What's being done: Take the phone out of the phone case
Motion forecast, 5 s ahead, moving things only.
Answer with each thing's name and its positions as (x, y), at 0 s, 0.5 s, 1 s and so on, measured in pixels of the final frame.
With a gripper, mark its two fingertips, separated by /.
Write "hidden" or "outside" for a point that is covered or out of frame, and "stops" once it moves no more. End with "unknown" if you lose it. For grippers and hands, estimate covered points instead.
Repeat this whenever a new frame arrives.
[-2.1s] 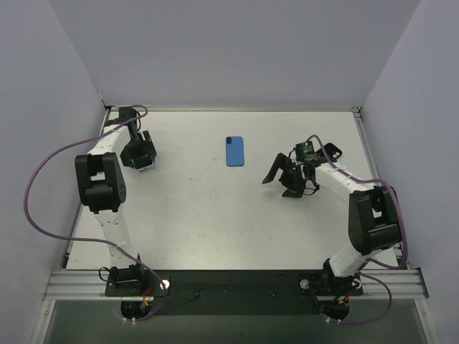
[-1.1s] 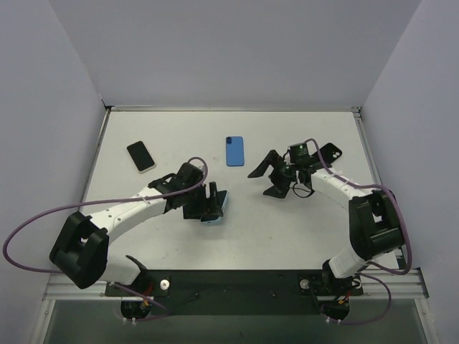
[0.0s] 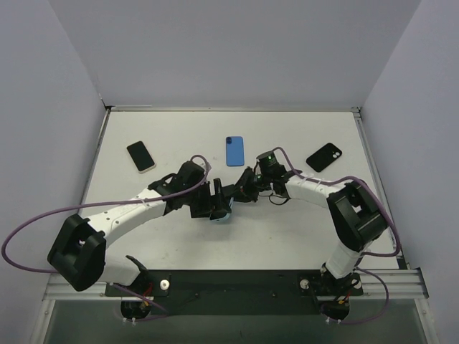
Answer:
black phone: (223, 204) (231, 191) (224, 187) (219, 183) (217, 185) (214, 184) (211, 178) (208, 172) (207, 165) (203, 139) (197, 117)
light blue phone case: (224, 205) (231, 192) (224, 188) (219, 183) (217, 185) (214, 184) (211, 178) (208, 172) (207, 165) (203, 139) (197, 117)
robot's left gripper: (212, 215)/(230, 210) (206, 195)/(216, 184) (216, 194)/(220, 185) (218, 191)/(219, 187) (219, 189)/(219, 187) (219, 188)/(219, 187) (213, 178)/(213, 176) (212, 174)/(212, 173) (211, 168)/(211, 166) (207, 140)/(206, 138) (202, 117)/(200, 115)
robot's right gripper: (226, 196)/(228, 198) (235, 186)/(236, 187) (227, 179)/(228, 180) (220, 177)/(220, 180) (218, 180)/(218, 182) (221, 176)/(226, 185) (225, 186)/(231, 195) (221, 184)/(222, 187) (221, 177)/(221, 179) (218, 148)/(217, 151) (216, 125)/(214, 129)

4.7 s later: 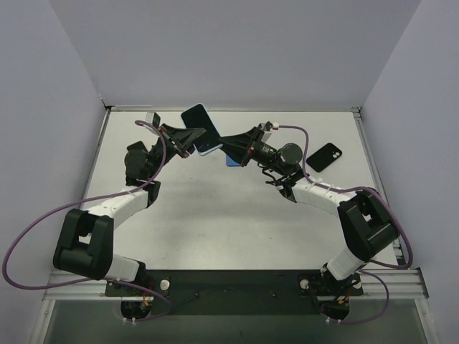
black phone: (202, 130) (194, 108) (187, 96) (189, 96) (192, 98) (192, 98) (203, 115) (224, 152) (245, 164) (245, 196) (241, 202)
light blue phone case: (202, 130) (194, 108) (187, 96) (189, 96) (192, 98) (192, 98) (203, 115) (224, 152) (246, 164) (246, 196) (242, 202)
robot's left gripper: (206, 130)/(205, 129) (199, 108)/(197, 107) (192, 96)/(190, 95) (194, 95)/(192, 94) (198, 98)/(196, 97) (201, 100)/(199, 99) (210, 115)/(208, 114) (233, 159)/(228, 146) (240, 192)/(236, 179) (217, 188)/(217, 177) (211, 191)/(212, 179)
robot's right gripper: (219, 139)/(217, 142) (215, 116)/(212, 119) (210, 101)/(206, 105) (212, 103)/(209, 107) (213, 109)/(213, 111) (205, 112)/(205, 115) (214, 126)/(215, 127) (235, 161)/(236, 162) (254, 168)/(257, 170) (252, 197)/(255, 197) (247, 212)/(254, 210)

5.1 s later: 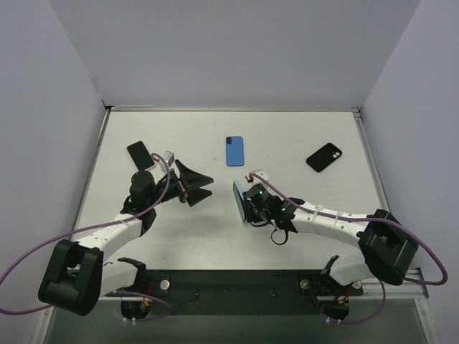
black phone: (240, 203) (237, 200) (234, 196) (230, 196) (231, 198) (235, 205) (236, 207) (236, 207) (236, 208) (237, 207) (253, 201)
light blue phone case: (242, 203) (239, 199) (235, 196) (231, 196) (232, 197) (236, 204) (237, 206) (237, 206) (237, 207) (238, 206) (254, 200)
robot's left gripper: (211, 192)/(213, 179) (211, 198)/(213, 185) (212, 211)/(219, 199) (214, 212)/(223, 200) (213, 210)/(224, 198) (213, 192)/(224, 179) (222, 188)/(229, 173) (230, 187)/(236, 173) (232, 187)/(237, 175) (232, 186)/(237, 174) (220, 178)/(226, 164)
robot's right gripper: (247, 212)/(253, 210) (242, 211)/(247, 209) (237, 210)/(242, 208) (234, 208)/(236, 208) (234, 207)/(237, 206) (242, 218)/(244, 217) (243, 219)/(245, 218) (242, 219)/(244, 218) (242, 219)/(246, 217) (241, 219)/(244, 218) (259, 210)/(261, 209)

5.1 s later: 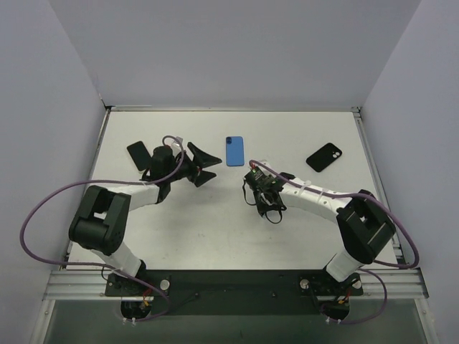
black phone: (259, 199) (255, 199) (254, 197) (254, 197) (253, 197) (253, 197) (250, 197) (241, 195) (230, 188) (220, 173) (214, 169)
light blue phone case: (260, 199) (255, 199) (255, 197) (255, 197) (254, 197) (254, 197) (252, 197) (253, 194) (265, 186) (310, 181) (320, 192)
robot's left gripper: (216, 175)/(221, 161) (207, 219)/(216, 209) (224, 218)/(236, 215) (233, 214)/(246, 212) (236, 211)/(249, 209) (238, 208)/(250, 206) (245, 206)/(245, 206) (233, 204)/(233, 204) (226, 197)/(226, 197) (216, 179)/(216, 179) (210, 174)/(210, 174)
robot's right gripper: (264, 209)/(267, 208) (257, 212)/(260, 211) (255, 213)/(258, 212) (253, 213)/(256, 213) (253, 213)/(255, 213) (252, 213)/(255, 213) (250, 213)/(253, 213) (242, 213)/(244, 213) (257, 199)/(259, 199) (297, 181)/(298, 182) (310, 189)/(322, 207)

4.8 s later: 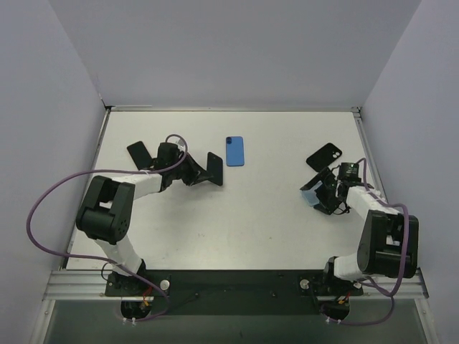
phone in pale pink case: (141, 156) (141, 156) (141, 156) (141, 156) (141, 156) (143, 158) (157, 170) (191, 191) (198, 196) (204, 199) (223, 187)
robot's left gripper: (211, 176)/(211, 176) (204, 174)/(212, 168) (178, 175)/(197, 165) (137, 176)/(156, 165) (137, 175)/(156, 166) (137, 171)/(154, 162) (155, 183)/(172, 174) (187, 206)/(205, 198) (197, 213)/(214, 206) (197, 213)/(215, 206) (197, 204)/(216, 197)
robot's right gripper: (303, 189)/(315, 206) (310, 188)/(324, 207) (300, 191)/(316, 208) (291, 192)/(308, 207) (288, 192)/(305, 206) (286, 190)/(303, 204) (278, 189)/(295, 202) (254, 184)/(267, 193) (218, 189)/(229, 199) (209, 197)/(211, 198) (223, 183)/(225, 185)

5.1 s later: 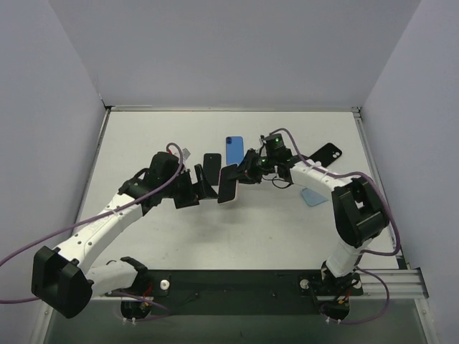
phone in pale pink case: (228, 183) (232, 191) (227, 189) (222, 186) (217, 181) (212, 177) (207, 176) (205, 175) (201, 174) (199, 169) (196, 163)
robot's left gripper: (198, 202)/(217, 195) (213, 202)/(221, 194) (224, 196)/(225, 190) (225, 189)/(225, 188) (214, 180)/(214, 179) (212, 176)/(212, 174) (213, 170)/(213, 167) (212, 168)/(212, 166) (208, 166)/(208, 164) (207, 162)/(206, 161) (199, 143)/(198, 142)
robot's right gripper: (229, 179)/(230, 180) (232, 184)/(233, 186) (227, 181)/(228, 182) (223, 182)/(224, 184) (234, 179)/(241, 184) (219, 183)/(220, 184) (213, 185)/(214, 186) (214, 184)/(216, 187) (216, 183)/(217, 186) (215, 179)/(216, 181) (212, 160)/(211, 162)

